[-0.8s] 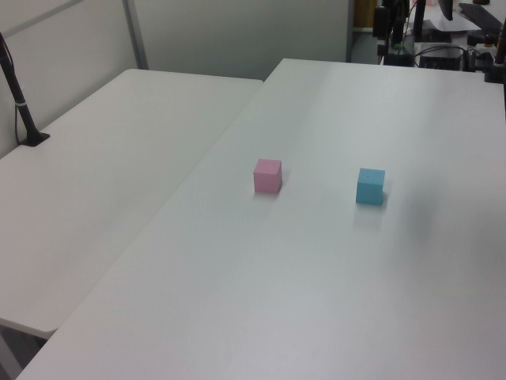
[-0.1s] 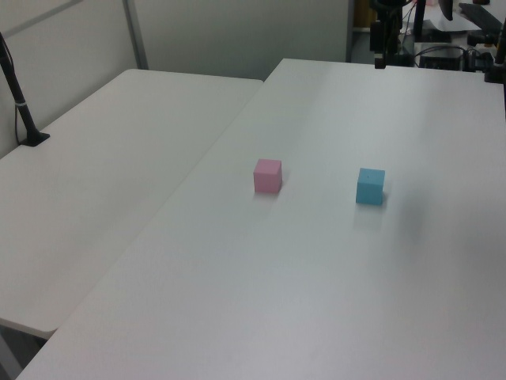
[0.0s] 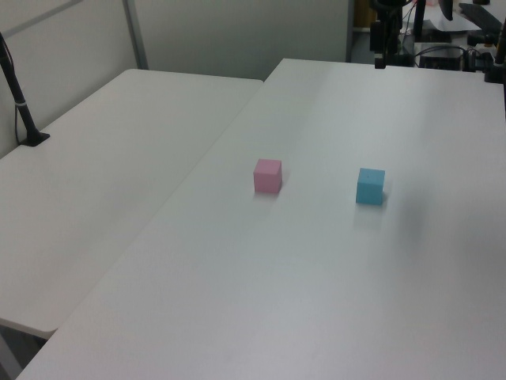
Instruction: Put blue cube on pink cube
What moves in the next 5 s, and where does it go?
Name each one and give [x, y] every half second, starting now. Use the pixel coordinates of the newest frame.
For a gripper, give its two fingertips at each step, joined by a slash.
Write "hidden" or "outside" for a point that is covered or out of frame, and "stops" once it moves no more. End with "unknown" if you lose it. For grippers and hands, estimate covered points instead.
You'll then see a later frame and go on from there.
blue cube: [370, 186] [370, 186] [370, 186] [370, 186] [370, 188] [376, 152] [380, 112] [344, 113] [297, 129] [272, 145] [265, 156]
black robot gripper: [379, 67]/[382, 55] [370, 87]/[373, 74] [374, 144]/[376, 129] [380, 173]/[381, 158] [374, 192]/[375, 177] [378, 162]/[379, 147] [381, 123]/[382, 109] [343, 123]/[346, 108] [295, 138]/[300, 124] [268, 154]/[275, 140] [262, 166]/[270, 151]

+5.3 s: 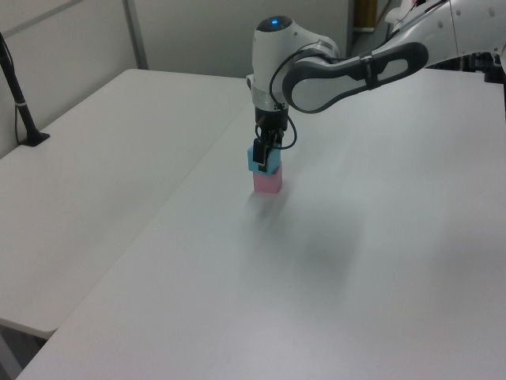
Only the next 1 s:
black robot gripper: [262, 169]/[270, 153] [272, 131]/[281, 116] [355, 74]/[360, 62]

